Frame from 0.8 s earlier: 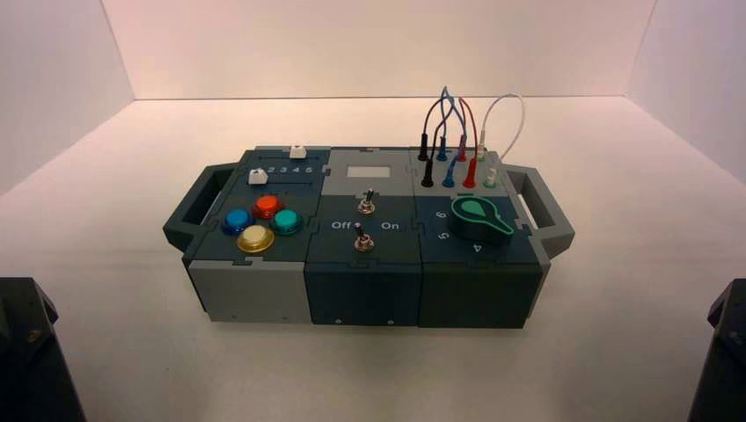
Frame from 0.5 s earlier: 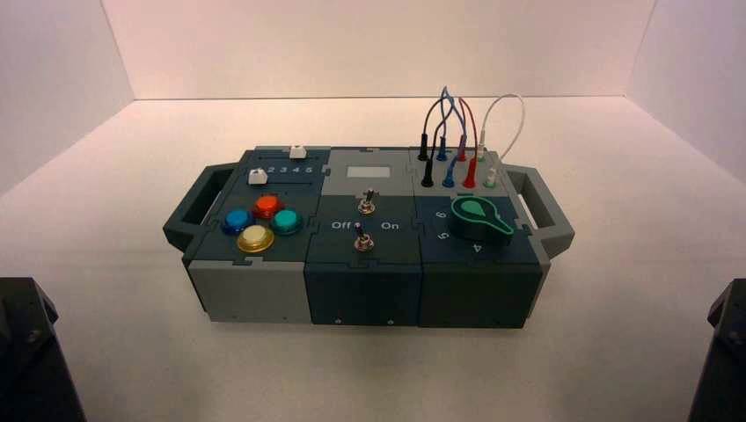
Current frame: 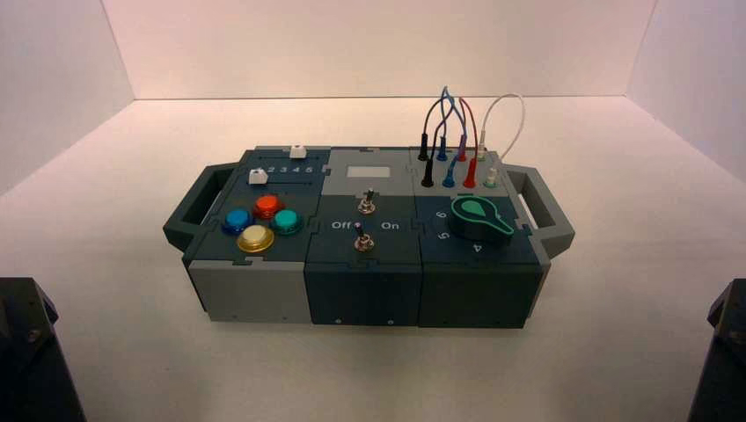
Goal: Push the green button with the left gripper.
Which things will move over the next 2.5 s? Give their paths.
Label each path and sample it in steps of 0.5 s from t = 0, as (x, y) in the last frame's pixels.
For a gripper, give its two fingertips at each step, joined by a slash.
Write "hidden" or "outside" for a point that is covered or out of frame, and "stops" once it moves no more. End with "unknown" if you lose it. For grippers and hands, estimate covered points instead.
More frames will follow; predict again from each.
robot's left gripper: outside outside (207, 25)/(207, 25) (265, 114)/(265, 114) (293, 173)/(293, 173) (296, 206)/(296, 206)
robot's right gripper: outside outside (593, 1)/(594, 1) (573, 37)/(574, 37) stops

